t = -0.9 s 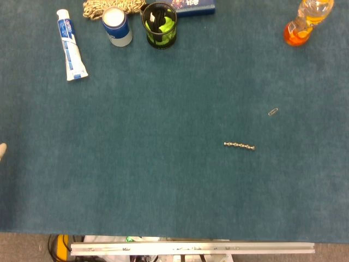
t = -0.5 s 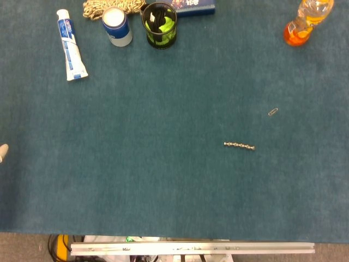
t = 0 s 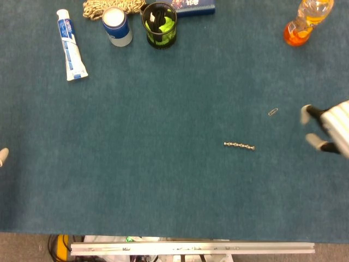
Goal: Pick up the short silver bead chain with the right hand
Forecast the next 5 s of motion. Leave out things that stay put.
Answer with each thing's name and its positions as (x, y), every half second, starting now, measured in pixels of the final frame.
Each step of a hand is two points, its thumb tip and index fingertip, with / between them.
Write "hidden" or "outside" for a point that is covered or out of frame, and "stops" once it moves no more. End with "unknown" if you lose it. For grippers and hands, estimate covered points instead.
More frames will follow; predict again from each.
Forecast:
short silver bead chain: (239, 145) (239, 145) (239, 145) (239, 145) (239, 144) (241, 146) (242, 147) (242, 150) (250, 141) (264, 121) (264, 105)
left hand: (7, 149)/(1, 165) (3, 153)/(0, 168) (4, 156)/(0, 170) (2, 156)/(0, 171) (3, 155)/(0, 170) (1, 154)/(0, 169) (0, 154)/(0, 169) (0, 155)/(0, 170) outside (2, 157)/(0, 171) outside
right hand: (308, 136)/(304, 122) (267, 139)/(264, 130) (240, 145)/(237, 136) (233, 149)/(228, 142) (231, 147)/(227, 140) (232, 148)/(229, 142) (233, 149)/(230, 143) (232, 153)/(229, 147) (239, 143)/(237, 138) (253, 123)/(252, 117) (253, 106)/(252, 99)

